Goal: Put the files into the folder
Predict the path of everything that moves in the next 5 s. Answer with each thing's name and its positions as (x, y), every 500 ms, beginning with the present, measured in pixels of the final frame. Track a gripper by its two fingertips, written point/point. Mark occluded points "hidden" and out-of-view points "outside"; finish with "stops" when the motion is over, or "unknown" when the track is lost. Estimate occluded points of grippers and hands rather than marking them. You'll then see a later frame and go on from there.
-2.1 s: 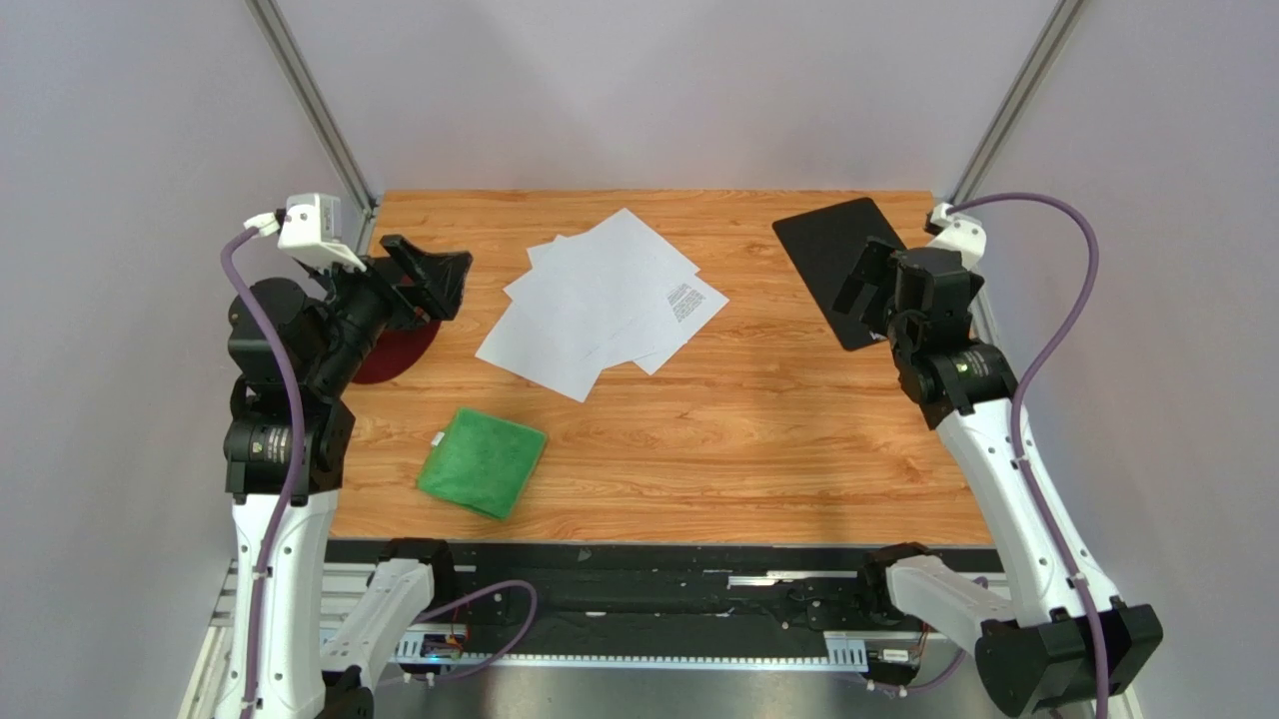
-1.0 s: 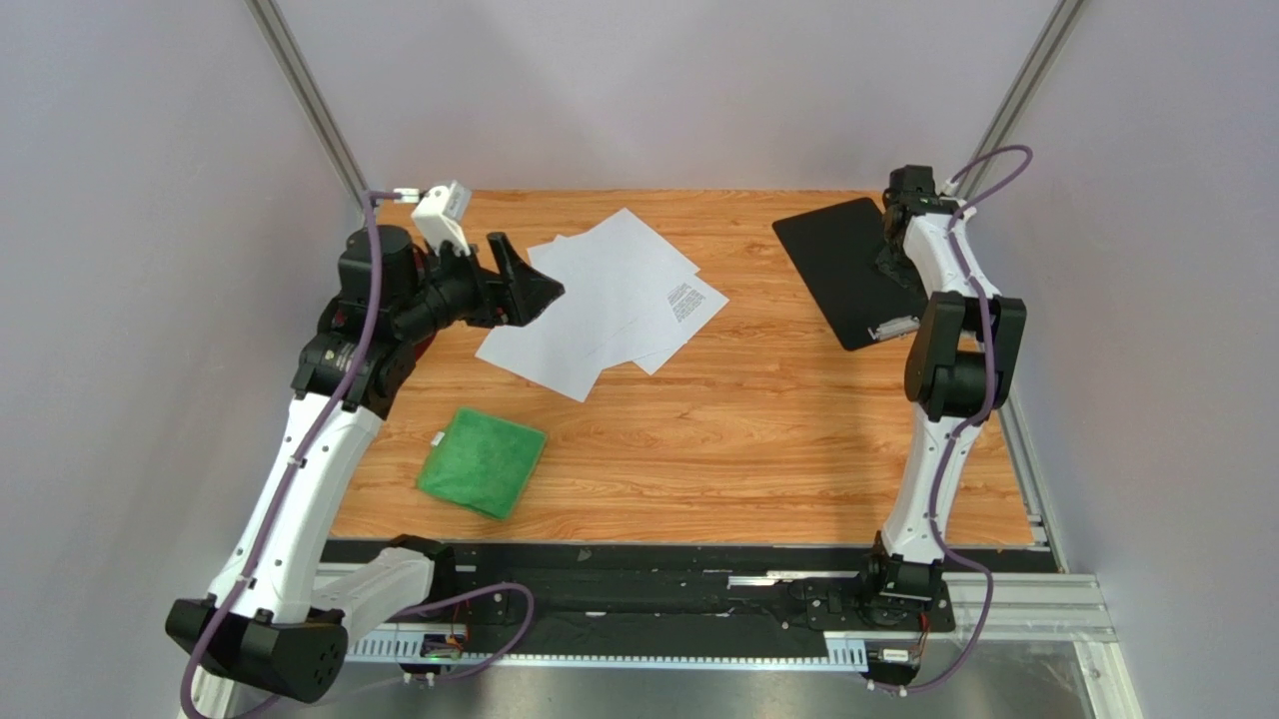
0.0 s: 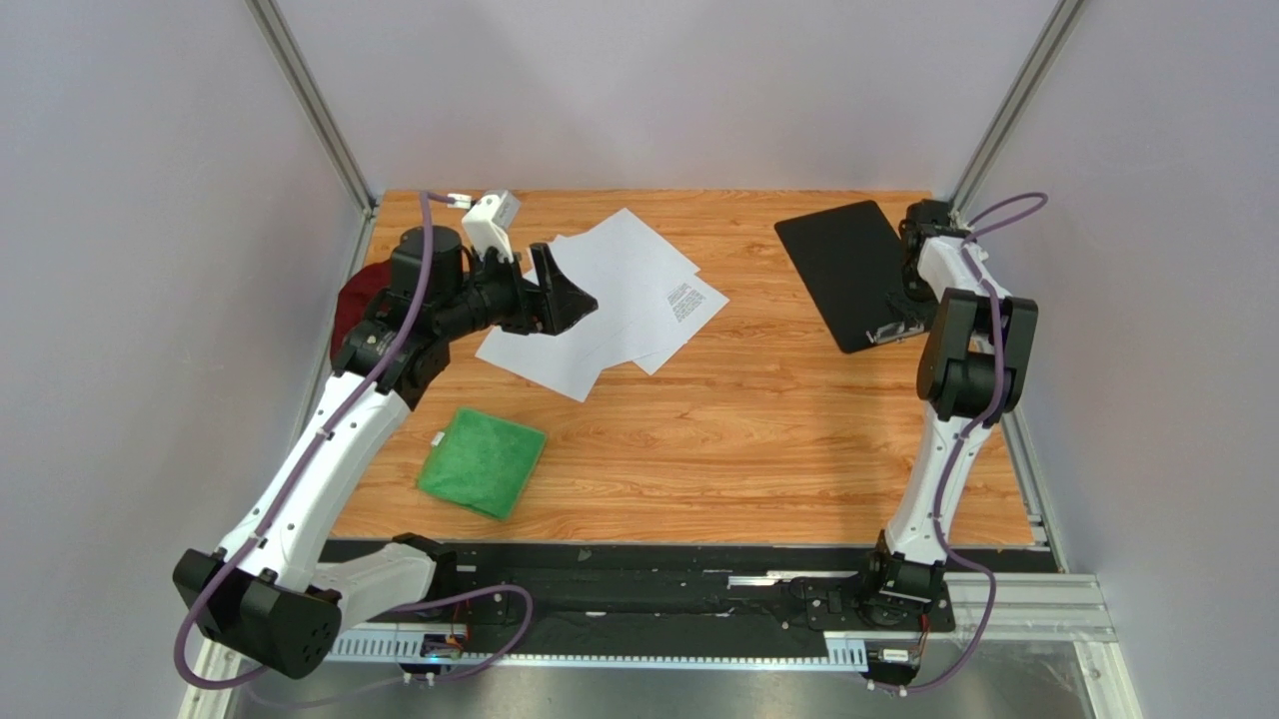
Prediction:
black clipboard: (857, 276) (849, 359) (819, 400) (781, 418) (736, 445) (711, 462) (708, 465) (712, 462) (727, 455) (739, 451) (739, 451)
robot's left gripper: (556, 297)/(595, 301) (586, 312)/(623, 317) (620, 357)/(655, 365) (671, 382)/(704, 388) (687, 389)/(718, 392) (686, 405)/(715, 407) (684, 429)/(710, 434) (707, 416)/(732, 420) (719, 412)/(749, 419) (610, 268)/(642, 261) (608, 281)/(631, 261)
robot's right gripper: (904, 323)/(910, 328) (922, 392)/(922, 392) (904, 406)/(905, 406) (863, 399)/(863, 399) (810, 401)/(810, 401) (768, 430)/(810, 426) (780, 428)/(819, 430) (791, 441)/(812, 445) (811, 440)/(833, 444) (732, 298)/(778, 309) (670, 243)/(705, 256)

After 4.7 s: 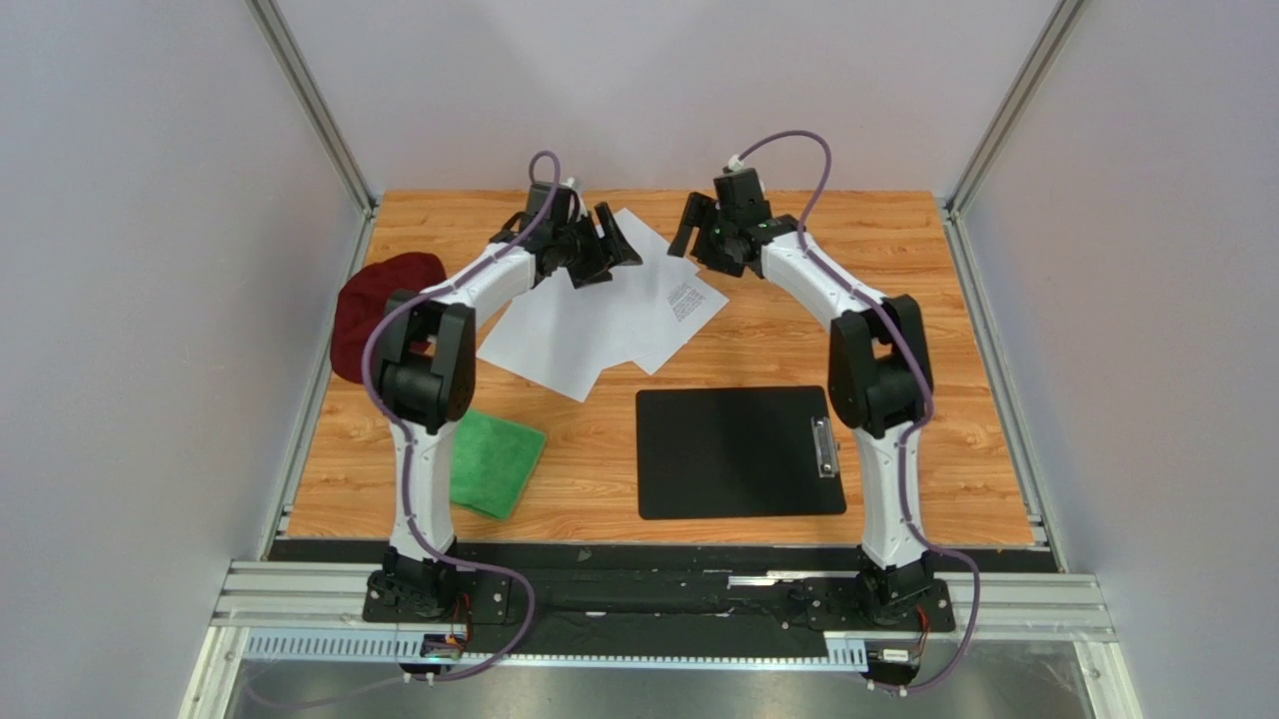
blank white paper sheet: (602, 290) (602, 290) (598, 290) (594, 291) (592, 289) (590, 286) (592, 289) (592, 292) (635, 331) (681, 389) (711, 456)
robot's left gripper: (610, 273)/(638, 258) (603, 287)/(624, 262) (606, 298)/(625, 271) (606, 299)/(626, 272) (605, 300)/(626, 274) (605, 300)/(625, 273) (605, 300)/(625, 273) (604, 300)/(625, 274) (587, 238)/(623, 222) (621, 345)/(659, 343) (618, 398)/(659, 397)
robot's right gripper: (677, 250)/(714, 263) (670, 238)/(706, 250) (659, 260)/(693, 265) (635, 263)/(666, 273) (641, 254)/(671, 268) (642, 237)/(672, 248) (638, 252)/(662, 271) (641, 246)/(655, 262) (665, 247)/(665, 247) (762, 407)/(762, 408) (788, 480)/(788, 480)

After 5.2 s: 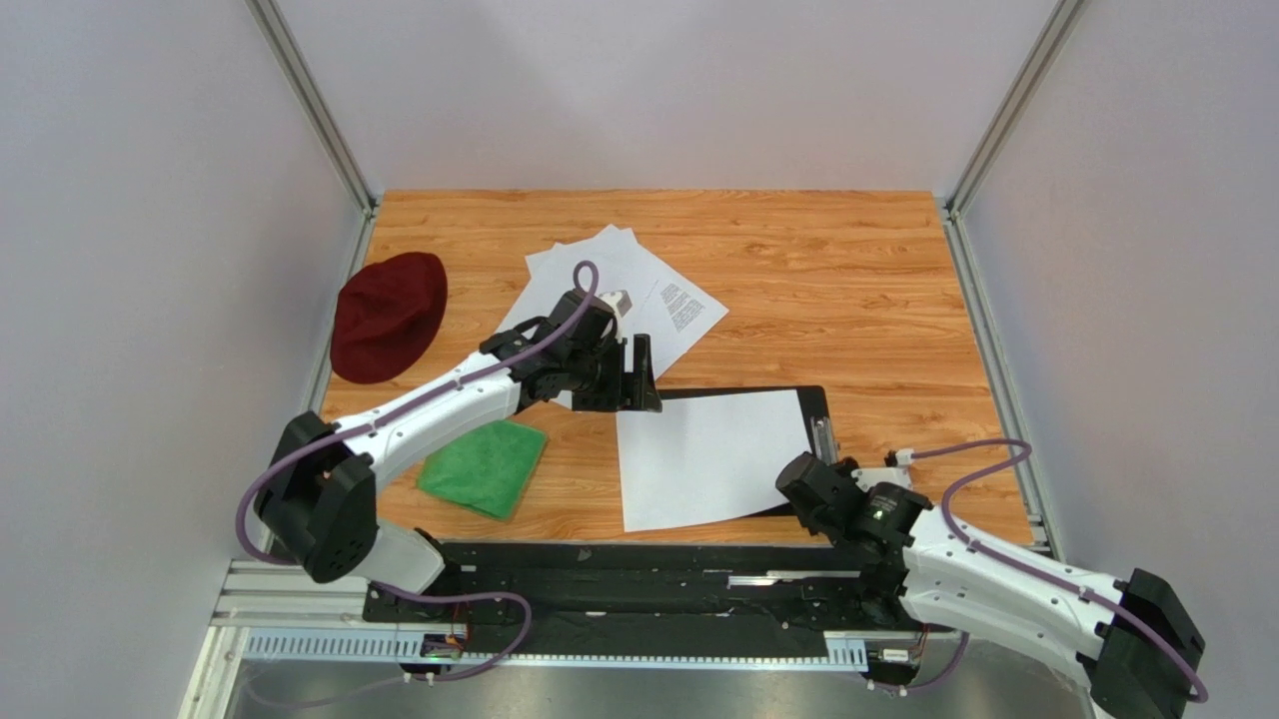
robot's left gripper: (619, 407)/(660, 406) (602, 425)/(644, 427) (600, 438)/(640, 441) (620, 428)/(658, 427) (621, 425)/(660, 423) (621, 422)/(663, 421) (633, 441)/(670, 443) stops
robot's right gripper: (789, 481)/(794, 492) (749, 480)/(798, 509) (795, 445)/(835, 470) (765, 415)/(807, 429) (759, 423)/(802, 435) (788, 422)/(840, 435) (726, 528)/(769, 525) (740, 535)/(766, 535) (736, 521)/(762, 522) (735, 508)/(762, 510) (726, 501)/(756, 502)

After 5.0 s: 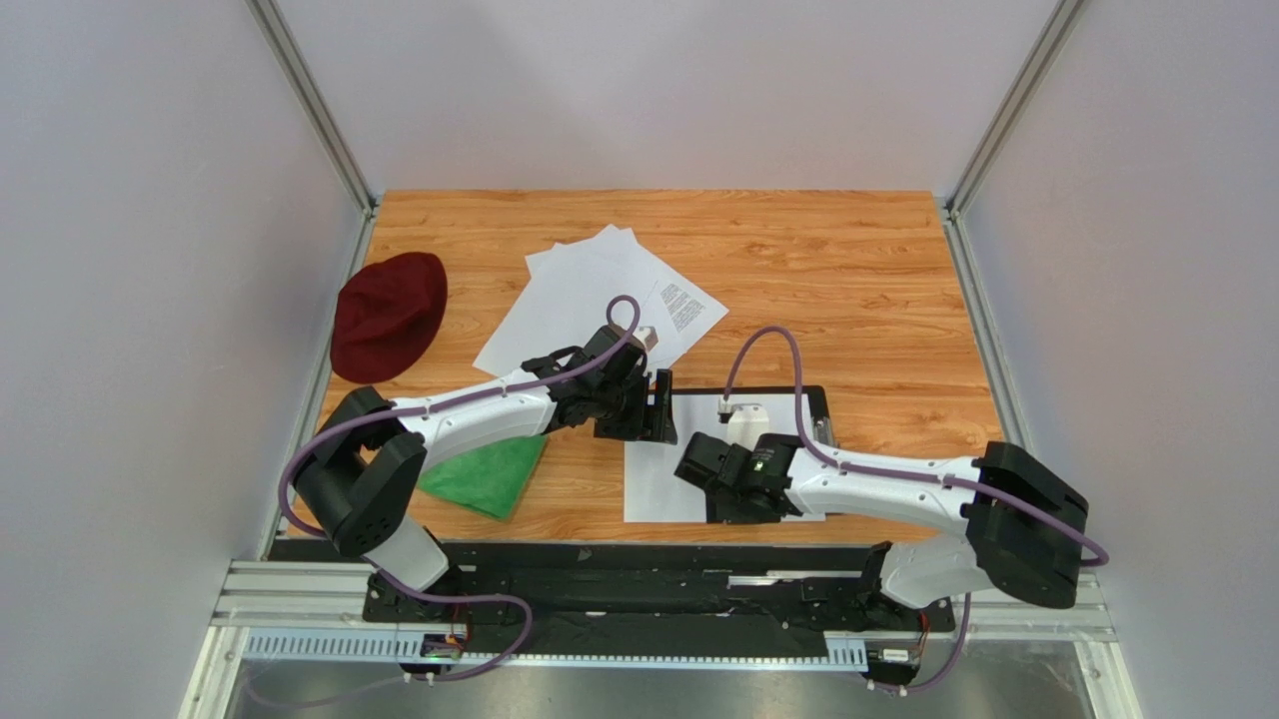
black clipboard: (739, 451) (739, 451) (739, 449) (739, 449) (739, 449) (739, 446) (737, 441) (727, 435) (717, 431) stops
blank white paper sheet: (721, 457) (721, 457) (719, 452) (719, 451) (719, 451) (719, 448) (717, 441) (709, 435) stops
robot's left gripper: (638, 436)/(675, 439) (636, 432)/(676, 435) (635, 431)/(675, 434) (660, 416)/(698, 419) (731, 445)/(765, 451) (730, 446)/(763, 450) (728, 441)/(761, 446) stops
robot's right gripper: (721, 511)/(753, 511) (720, 525)/(752, 526) (719, 512)/(751, 514) (745, 444)/(803, 461) (816, 427)/(862, 454) (814, 442)/(837, 452) (818, 441)/(830, 445) (807, 439)/(821, 443) (796, 433)/(808, 438) (792, 435)/(804, 440) (779, 431)/(807, 441)

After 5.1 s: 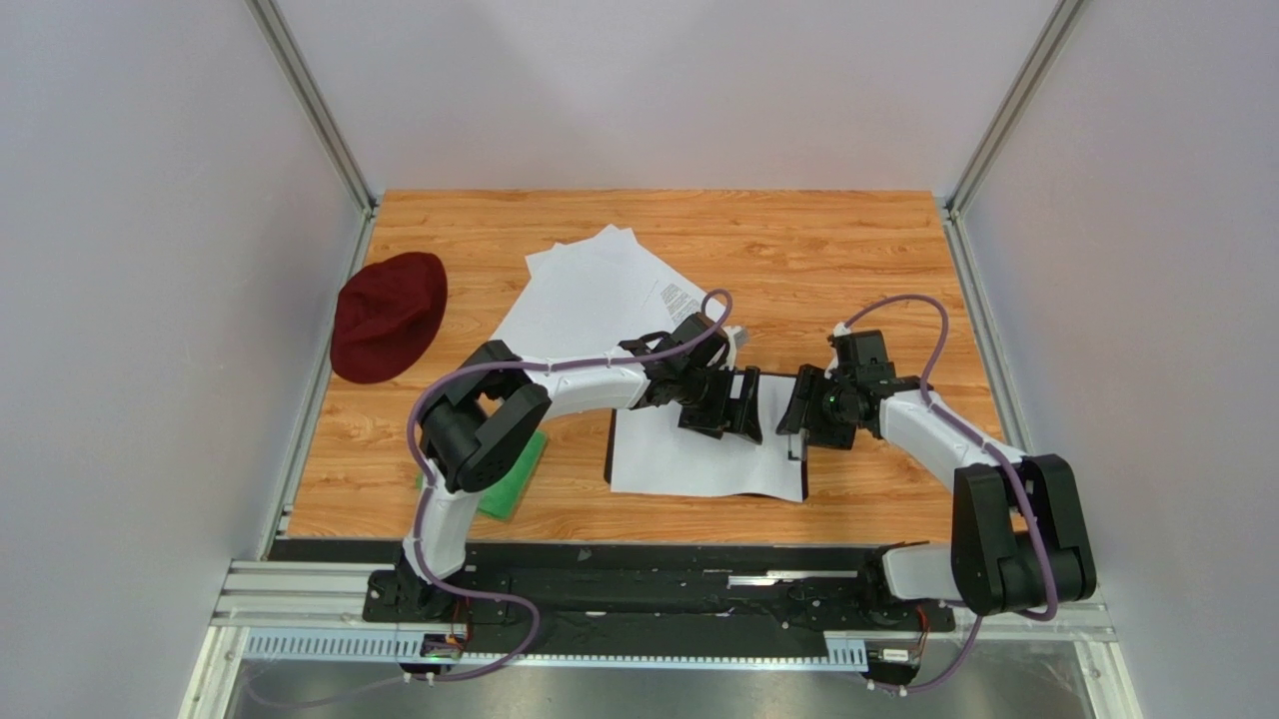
blank white paper sheet: (564, 328) (564, 328) (564, 328) (564, 328) (563, 327) (560, 325) (556, 323) (553, 322) (563, 319) (645, 350) (697, 416)
robot's left gripper: (721, 434)/(759, 438) (642, 408)/(682, 412) (574, 350)/(611, 336) (575, 309)/(591, 295) (576, 321)/(591, 306) (580, 330)/(592, 315) (581, 329)/(592, 315) (581, 331)/(593, 316) (555, 297)/(578, 278) (601, 343)/(630, 337) (581, 424)/(617, 420)
robot's right gripper: (779, 430)/(808, 440) (779, 434)/(812, 439) (766, 382)/(818, 386) (626, 299)/(660, 311) (603, 324)/(633, 336) (595, 320)/(625, 334) (584, 319)/(610, 332) (591, 318)/(598, 323) (601, 320)/(601, 320) (710, 375)/(711, 375) (714, 457)/(718, 465)

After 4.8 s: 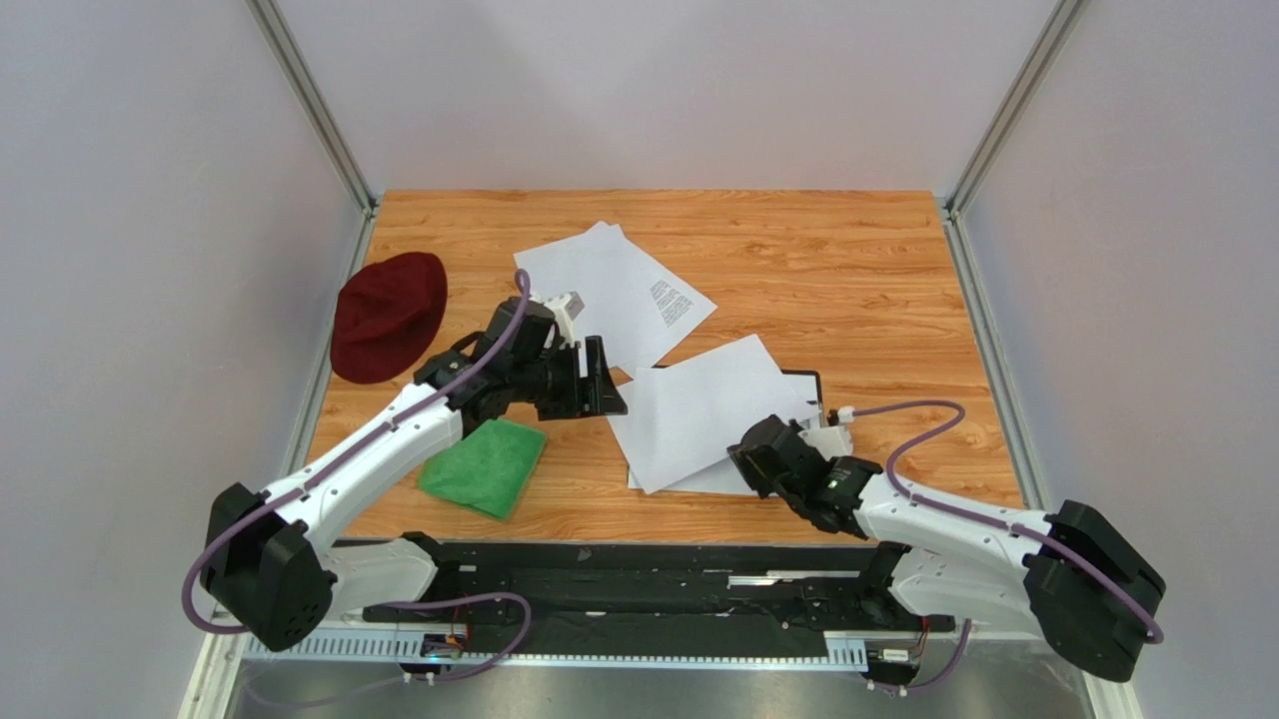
blank white paper sheet: (705, 411) (678, 427) (677, 427) (679, 426) (687, 425) (703, 425) stops
robot's left gripper: (589, 410)/(624, 407) (571, 433)/(611, 429) (568, 440)/(611, 432) (579, 428)/(621, 416) (592, 417)/(632, 405) (608, 407)/(647, 396) stops
robot's right gripper: (732, 450)/(732, 450) (671, 468)/(706, 496) (743, 384)/(800, 391) (728, 380)/(776, 368) (720, 368)/(756, 359) (737, 374)/(777, 368) (726, 333)/(771, 326) (733, 354)/(779, 351) (742, 367)/(788, 366) (726, 357)/(771, 359) (774, 345)/(819, 353)

